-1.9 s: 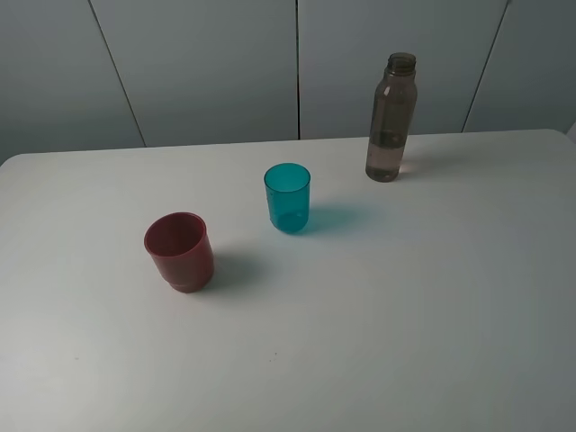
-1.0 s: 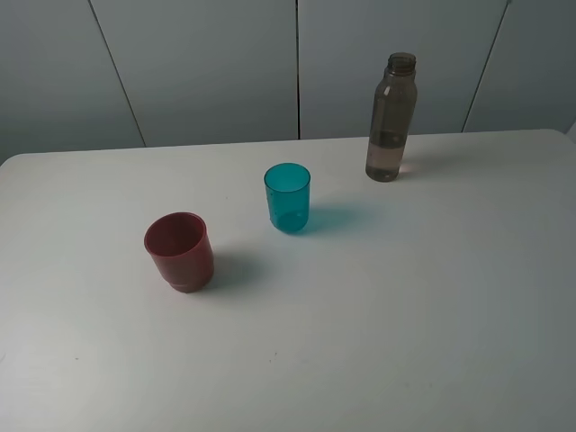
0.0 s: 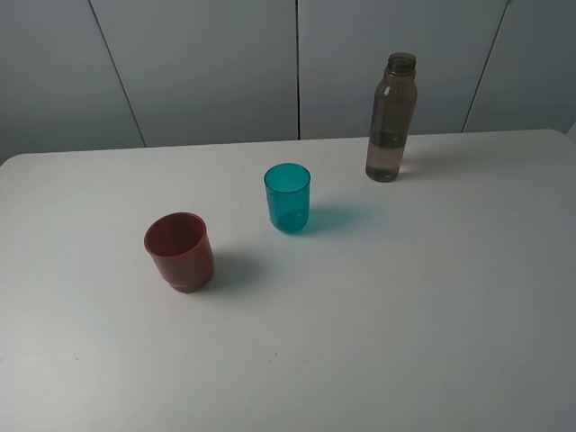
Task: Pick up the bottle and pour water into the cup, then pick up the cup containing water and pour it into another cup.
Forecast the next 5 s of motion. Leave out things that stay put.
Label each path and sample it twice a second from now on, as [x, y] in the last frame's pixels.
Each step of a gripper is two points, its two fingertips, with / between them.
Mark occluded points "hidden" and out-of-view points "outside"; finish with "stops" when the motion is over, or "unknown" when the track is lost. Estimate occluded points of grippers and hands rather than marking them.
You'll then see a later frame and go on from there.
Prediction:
black robot gripper: outside outside [569, 87]/[574, 67] [430, 135]/[444, 111] [368, 156]/[392, 131] [363, 180]/[397, 163] [364, 163]/[409, 154] [360, 156]/[410, 149] [359, 147]/[411, 142] [358, 138]/[410, 135] [358, 132]/[410, 130]

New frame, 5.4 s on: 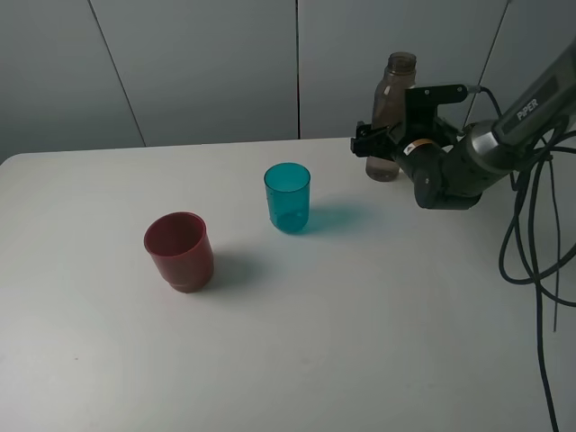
smoky translucent bottle: [391, 119] [391, 119] [391, 119] [395, 117] [392, 115] [367, 117] [343, 118] [333, 125] [330, 130] [347, 127] [352, 139]
black robot gripper: [358, 127]/[410, 126] [357, 130]/[410, 130] [365, 127]/[405, 129] [368, 126]/[408, 129] [366, 127]/[404, 127] [347, 133]/[383, 121] [329, 139]/[361, 115] [327, 148]/[349, 112] [332, 154]/[342, 110] [348, 150]/[359, 107] [355, 161]/[357, 117]

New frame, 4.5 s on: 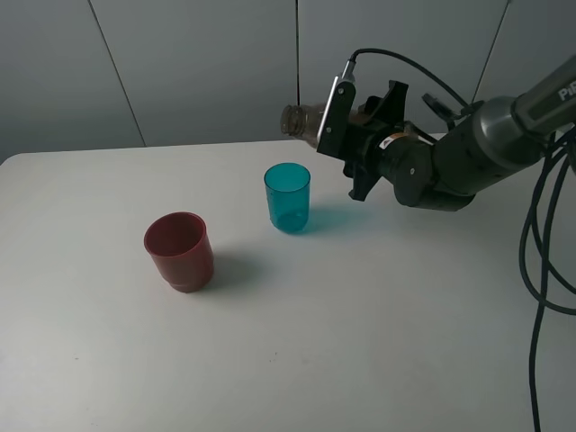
smoky translucent bottle: [347, 126] [352, 139] [356, 147] [356, 147] [356, 146] [356, 144] [358, 134] [358, 128] [357, 126] [356, 121] [354, 118]
black robot gripper: [347, 149]/[359, 106] [355, 160]/[357, 117] [360, 166]/[356, 123] [361, 166]/[355, 122] [359, 166]/[356, 122] [358, 165]/[358, 120] [360, 155]/[362, 110] [361, 148]/[363, 104] [361, 146]/[360, 102] [361, 140]/[356, 97] [361, 137]/[352, 94]

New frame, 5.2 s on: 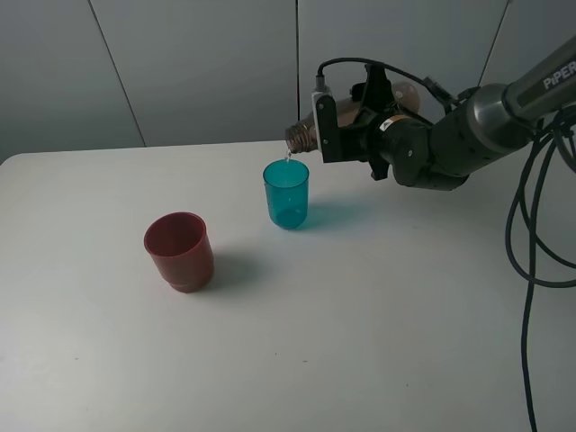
smoky translucent bottle: [354, 118] [354, 118] [354, 117] [355, 116] [353, 114] [348, 113] [342, 113] [340, 108] stops
black robot gripper: [361, 137]/[351, 94] [362, 136]/[350, 94] [363, 135]/[349, 94] [364, 134]/[347, 94] [363, 131]/[343, 93] [360, 129]/[337, 92] [355, 129]/[328, 95] [354, 123]/[327, 90] [351, 122]/[323, 88] [349, 121]/[319, 85] [348, 127]/[332, 86]

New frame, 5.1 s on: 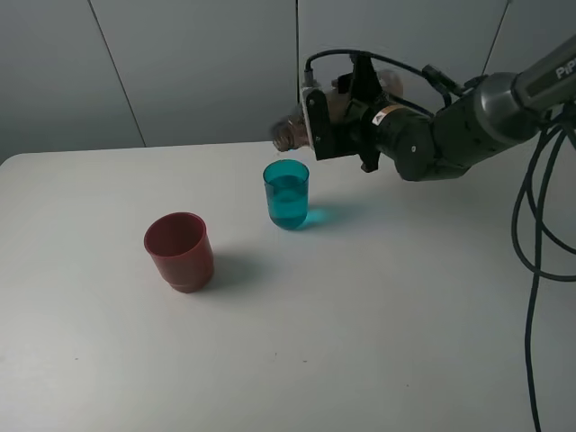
smoky translucent bottle: [338, 110] [354, 99] [397, 97] [414, 111] [414, 114] [415, 118] [416, 121] stops
black robot gripper: [347, 129]/[334, 86] [347, 122]/[371, 87] [371, 116]/[412, 108] [385, 126]/[427, 123] [384, 131]/[427, 127] [381, 140]/[428, 134] [378, 150]/[429, 141] [392, 175]/[438, 161] [360, 229]/[407, 197] [315, 218]/[359, 180] [290, 222]/[332, 185]

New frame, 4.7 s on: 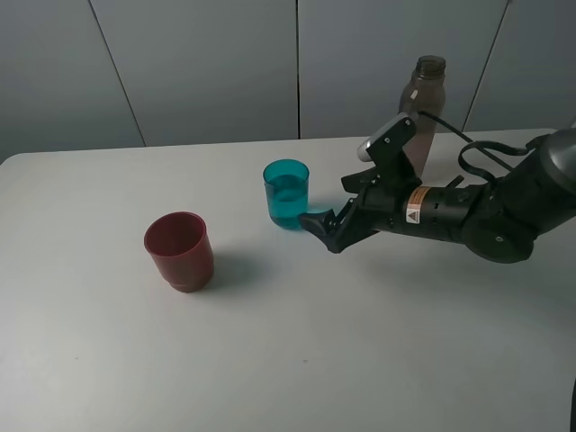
teal translucent cup: [286, 193] [286, 193] [286, 193] [286, 193] [286, 193] [286, 193] [286, 193] [286, 193] [286, 193] [285, 193] [281, 172]
black robot gripper: [299, 219]/[342, 182] [285, 224]/[327, 187] [277, 216]/[318, 182] [272, 209]/[314, 173] [269, 206]/[310, 170] [262, 209]/[304, 171] [254, 211]/[298, 173] [249, 212]/[294, 174] [251, 207]/[293, 174] [255, 203]/[290, 179] [250, 184]/[286, 160]

